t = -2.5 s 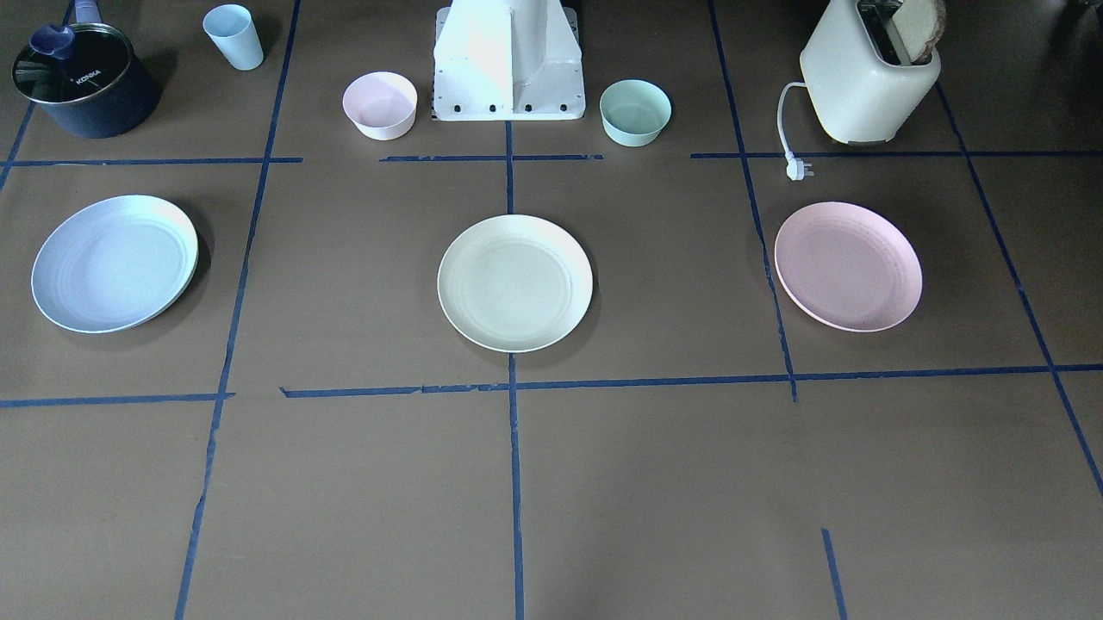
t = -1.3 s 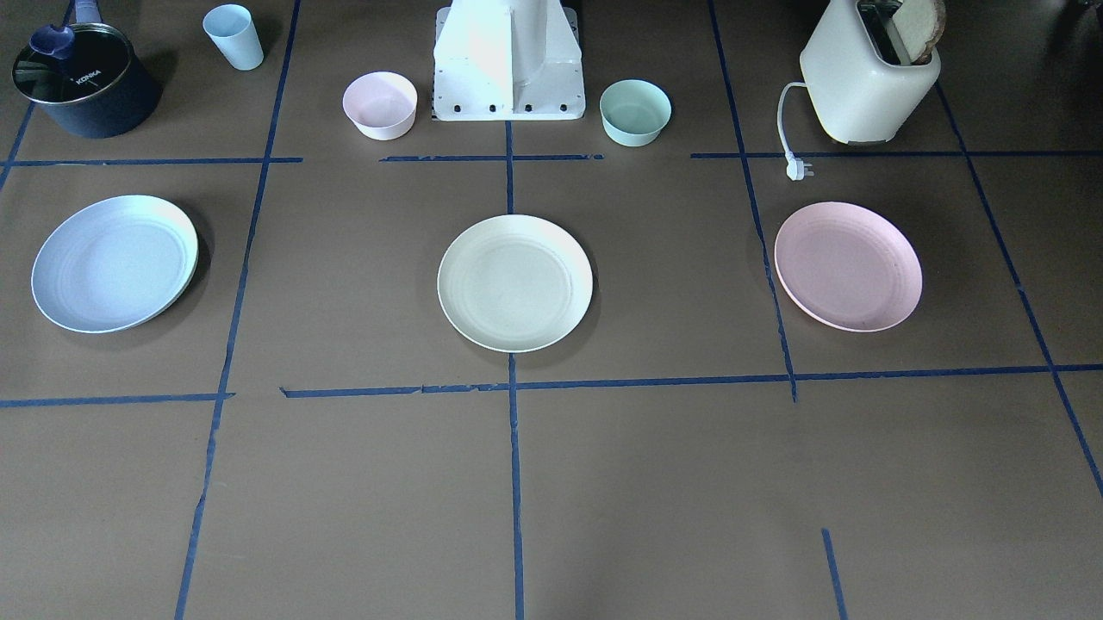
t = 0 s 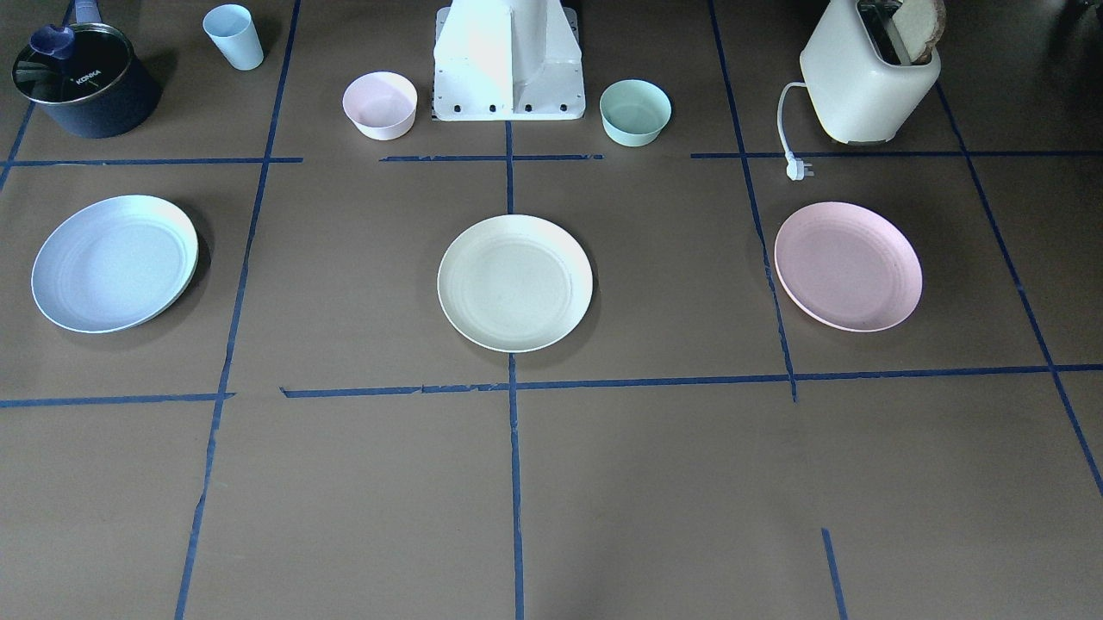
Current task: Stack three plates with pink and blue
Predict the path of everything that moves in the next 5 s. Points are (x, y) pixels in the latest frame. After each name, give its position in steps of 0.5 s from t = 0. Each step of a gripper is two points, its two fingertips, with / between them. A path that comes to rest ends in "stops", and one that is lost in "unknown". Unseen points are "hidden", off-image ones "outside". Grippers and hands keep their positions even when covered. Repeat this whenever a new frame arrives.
pink plate: (848, 267) (848, 267) (848, 267) (848, 267) (848, 267) (853, 260) (859, 252) (865, 243) (792, 259) (690, 281) (589, 261)
robot's left gripper: outside outside/(1064, 221) (1058, 245)/(1006, 243) (979, 255)/(930, 260) (940, 261)/(895, 267) (920, 266)/(896, 269) (902, 254)/(899, 254) (931, 222)/(929, 222) (907, 252)/(905, 252) (761, 253)/(758, 253) (634, 224)/(631, 225)

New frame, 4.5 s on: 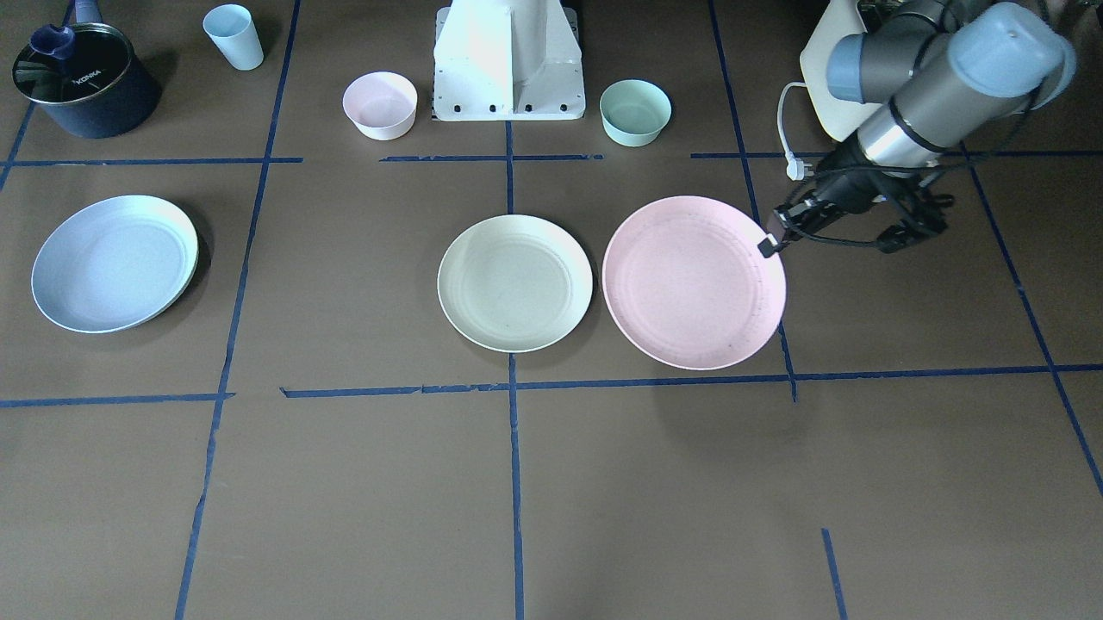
pink plate: (695, 282) (594, 262) (525, 252) (522, 263) (519, 275) stops
light blue plate: (115, 263) (115, 263) (115, 263) (115, 263) (115, 263) (115, 263) (115, 263) (115, 263) (115, 263) (142, 269) (172, 275)
robot's left gripper: (767, 254)/(765, 254) (639, 226)/(637, 226) (587, 224)/(585, 225) (579, 232)/(577, 232) (593, 227)/(559, 234) (638, 204)/(588, 218) (694, 178)/(640, 191) (714, 166)/(658, 177) (719, 165)/(662, 176) (721, 166)/(665, 178) (771, 176)/(713, 189)
robot's right gripper: outside outside outside outside outside outside (14, 254)/outside (53, 261)/outside (47, 266)/(16, 267) (33, 264)/(28, 265) (22, 260)/(19, 261)

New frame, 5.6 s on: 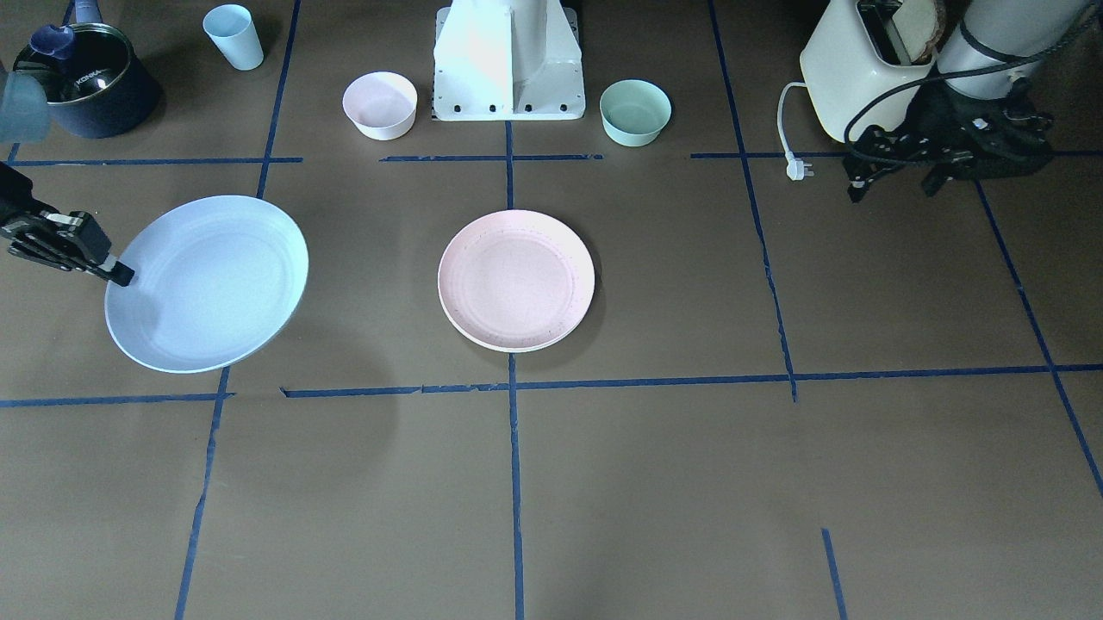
light blue plate: (207, 282) (364, 271) (476, 265) (495, 271) (513, 276) stops
robot's left gripper: (921, 193)/(854, 199) (1021, 213)/(950, 213) (1077, 228)/(1005, 226) (1101, 234)/(1029, 232) (1100, 234)/(1029, 231) outside/(1035, 231) outside/(1091, 227) outside stops
robot's right gripper: (118, 282)/(116, 282) (277, 281)/(275, 281) (413, 253)/(410, 253) (443, 241)/(440, 242) (446, 245)/(430, 246) (428, 256)/(370, 259) (281, 296)/(210, 304) (59, 293)/outside outside outside outside

